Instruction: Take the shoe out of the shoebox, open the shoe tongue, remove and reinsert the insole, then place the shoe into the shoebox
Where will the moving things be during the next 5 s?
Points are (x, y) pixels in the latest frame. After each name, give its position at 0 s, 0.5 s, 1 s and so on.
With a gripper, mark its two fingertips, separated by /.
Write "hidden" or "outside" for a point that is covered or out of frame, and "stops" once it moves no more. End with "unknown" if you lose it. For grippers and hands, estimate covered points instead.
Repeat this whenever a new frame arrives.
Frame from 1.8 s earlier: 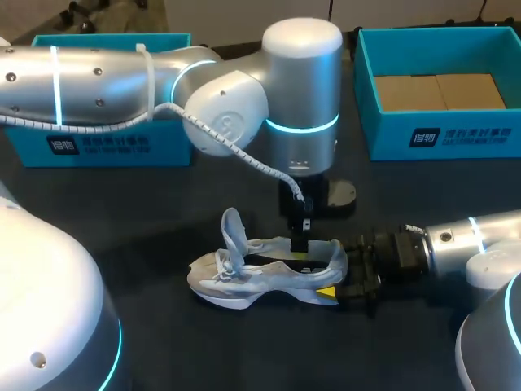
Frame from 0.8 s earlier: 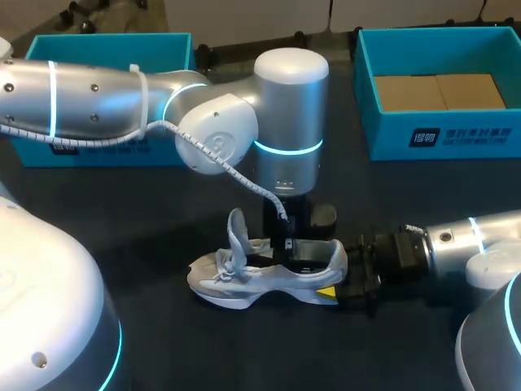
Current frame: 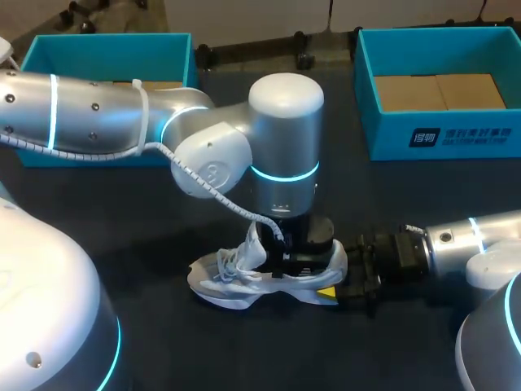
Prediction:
blue and black insole: (270, 275) (270, 275) (271, 273) (272, 270) (274, 266) (275, 264) (277, 261) (279, 259) (282, 257) stops
robot's left gripper: (279, 279)/(279, 287) (280, 274)/(280, 280) (284, 270)/(284, 272) (283, 262)/(283, 264) (279, 254)/(279, 256) (276, 249)/(276, 250) (279, 246)/(279, 247) (275, 244)/(275, 246) (292, 245)/(293, 247) (303, 242)/(307, 255) (299, 237)/(304, 254)

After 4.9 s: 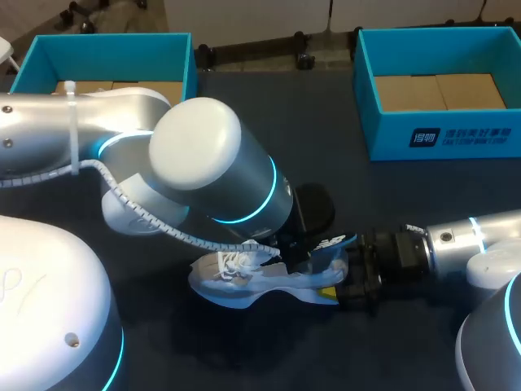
robot's left gripper: (300, 238)/(305, 254) (309, 244)/(313, 261) (321, 241)/(325, 255) (328, 248)/(328, 249) (328, 245)/(328, 246) (318, 231)/(322, 249) (312, 236)/(316, 253) (313, 237)/(316, 250) (318, 240)/(318, 240) (315, 249)/(316, 252) (307, 251)/(313, 272)

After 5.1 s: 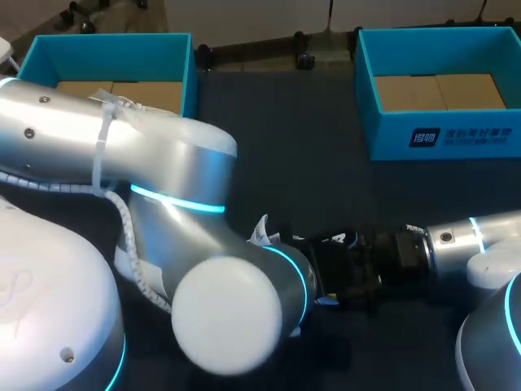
blue and black insole: (287, 257) (287, 257) (287, 257) (287, 257) (287, 257) (287, 257) (287, 257) (287, 257) (287, 255) (296, 253) (314, 241)
robot's left gripper: (307, 255)/(313, 275) (310, 262)/(316, 282) (310, 256)/(317, 274) (315, 262)/(315, 262) (312, 252)/(319, 268) (313, 251)/(319, 266) (311, 249)/(317, 262) (310, 244)/(315, 257) (309, 247)/(311, 252) (319, 248)/(320, 251) (337, 233)/(338, 236)

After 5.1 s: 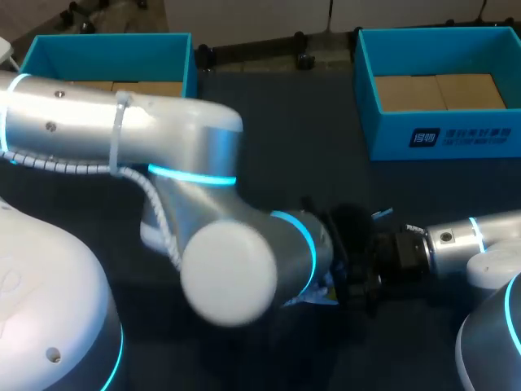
blue and black insole: (318, 239) (350, 215) (340, 177) (319, 135) (301, 104) (287, 90) (275, 80) (270, 83) (265, 86) (255, 98) (250, 101)
robot's left gripper: (343, 229)/(344, 232) (381, 195)/(382, 198) (391, 160)/(392, 162) (360, 109)/(360, 110) (318, 82)/(318, 84) (318, 57)/(318, 58) (286, 32)/(286, 33) (268, 36)/(268, 37) (274, 32)/(274, 33) (258, 51)/(258, 52) (259, 52)/(259, 53)

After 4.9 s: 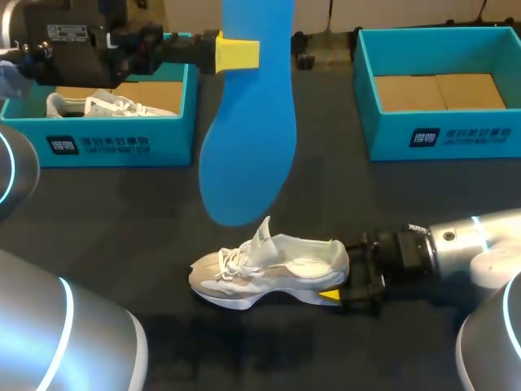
white sneaker: (269, 272) (269, 272) (269, 272) (269, 272) (269, 272) (269, 272) (269, 272) (269, 272) (269, 272) (265, 266) (261, 264)
robot's right gripper: (320, 295)/(317, 257) (333, 290)/(329, 252) (340, 276)/(338, 240) (333, 272)/(332, 237) (321, 270)/(323, 233) (319, 275)/(321, 236) (311, 260)/(311, 222) (299, 260)/(300, 224) (298, 258)/(298, 241) (295, 252)/(295, 251) (291, 256)/(291, 255)

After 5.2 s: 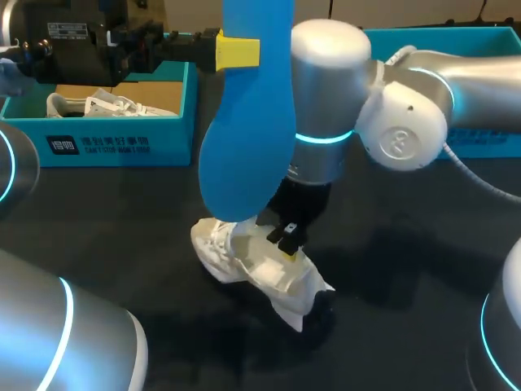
white sneaker: (260, 264) (265, 265) (270, 265) (274, 266) stops
blue and black insole: (250, 99) (250, 99) (250, 99) (250, 99) (250, 99) (250, 99) (250, 98) (250, 98) (248, 88) (246, 78) (244, 72)
robot's left gripper: (260, 51)/(259, 52) (259, 51)/(259, 52) (259, 51)/(259, 52) (259, 51)/(259, 52) (259, 51)/(259, 52) (259, 51)/(259, 52) (260, 51)/(259, 52) (259, 51)/(259, 52) (260, 51)/(259, 52) (259, 49)/(259, 50) (240, 38)/(240, 40)
robot's right gripper: (290, 260)/(291, 259) (286, 261)/(288, 260) (290, 270)/(292, 270) (295, 277)/(297, 277) (295, 284)/(297, 284) (277, 271)/(303, 273) (303, 258)/(331, 262) (313, 213)/(337, 231) (324, 211)/(346, 230) (322, 175)/(339, 202) (328, 166)/(342, 197)

